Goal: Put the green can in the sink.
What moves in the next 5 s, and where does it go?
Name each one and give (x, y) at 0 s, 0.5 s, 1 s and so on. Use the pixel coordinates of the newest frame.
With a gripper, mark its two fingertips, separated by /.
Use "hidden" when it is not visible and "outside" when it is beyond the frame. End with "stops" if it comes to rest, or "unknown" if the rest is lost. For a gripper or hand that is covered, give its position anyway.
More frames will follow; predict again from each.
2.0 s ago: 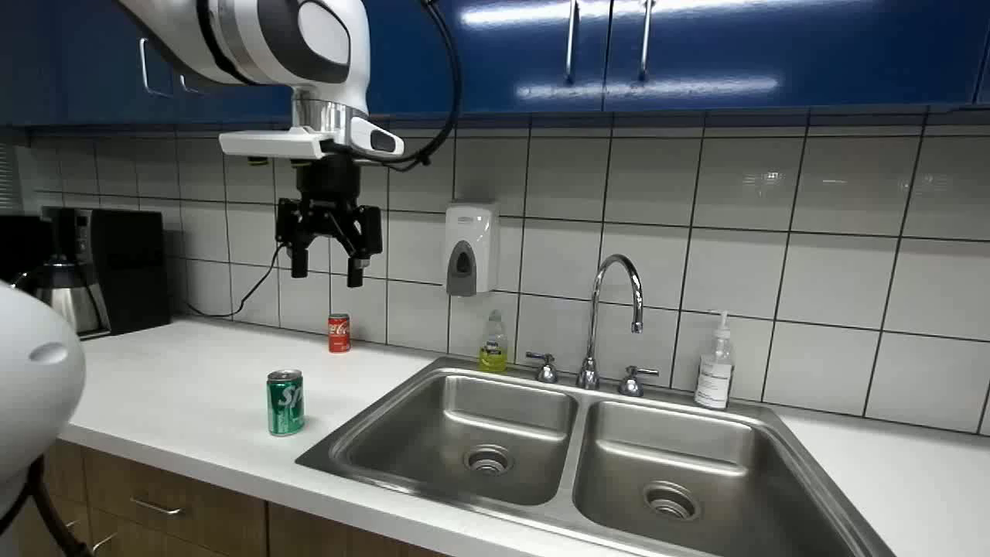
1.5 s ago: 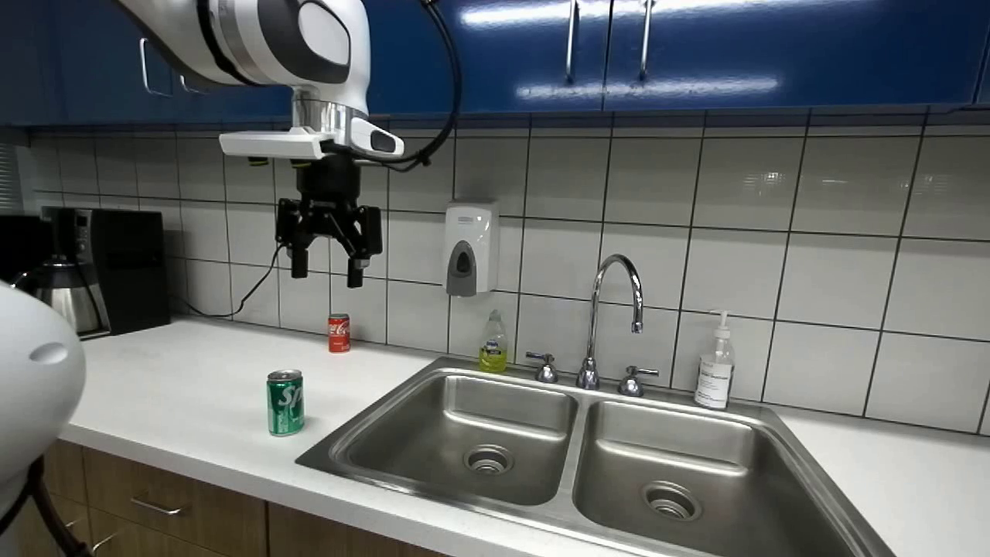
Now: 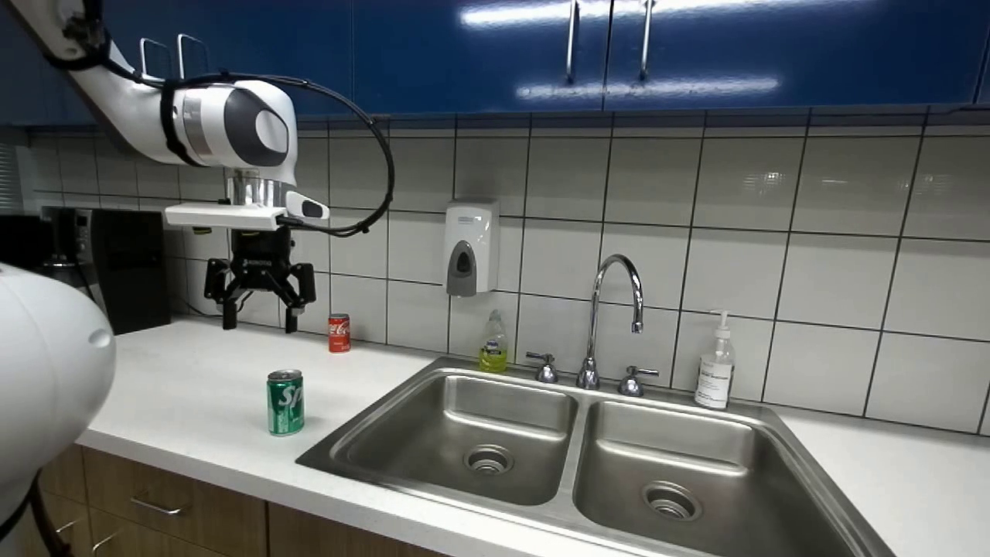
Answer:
green soda can: (285, 402) (285, 402) (285, 402) (285, 402) (285, 402) (285, 402) (285, 402) (285, 402) (285, 402) (294, 394) (311, 378)
gripper: (291, 331)/(233, 329) (290, 357)/(233, 352) (290, 366)/(235, 360) (294, 379)/(239, 374) (299, 386)/(246, 381) (303, 390)/(251, 385) (308, 394)/(257, 389) (310, 396)/(260, 392) (303, 400)/(269, 398) (309, 393)/(275, 391) (316, 369)/(282, 368)

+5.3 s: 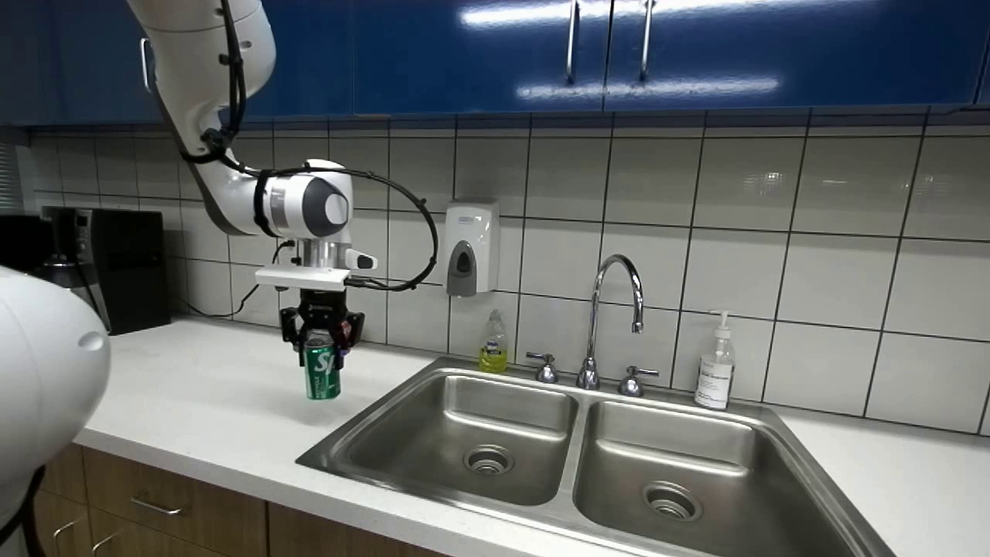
green soda can: (322, 367) (389, 374) (449, 388) (484, 414) (482, 440) (470, 456) (459, 465) stops
gripper: (337, 368)/(305, 366) (410, 377)/(381, 372) (465, 390)/(437, 383) (500, 419)/(473, 410) (497, 446)/(472, 435) (478, 465)/(454, 453) (469, 477)/(445, 465) (467, 480)/(443, 468) (475, 478)/(438, 461) (488, 445)/(451, 429) (473, 405)/(433, 392)

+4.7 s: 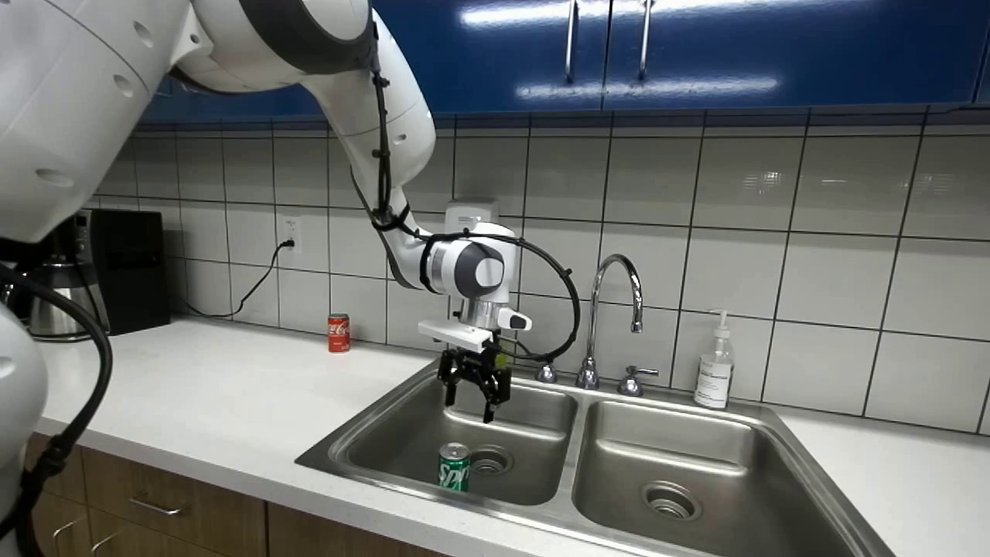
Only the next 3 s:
gripper: (487, 423)/(450, 408) (450, 394)/(408, 383) (395, 371)/(349, 361) (382, 370)/(334, 360) stops

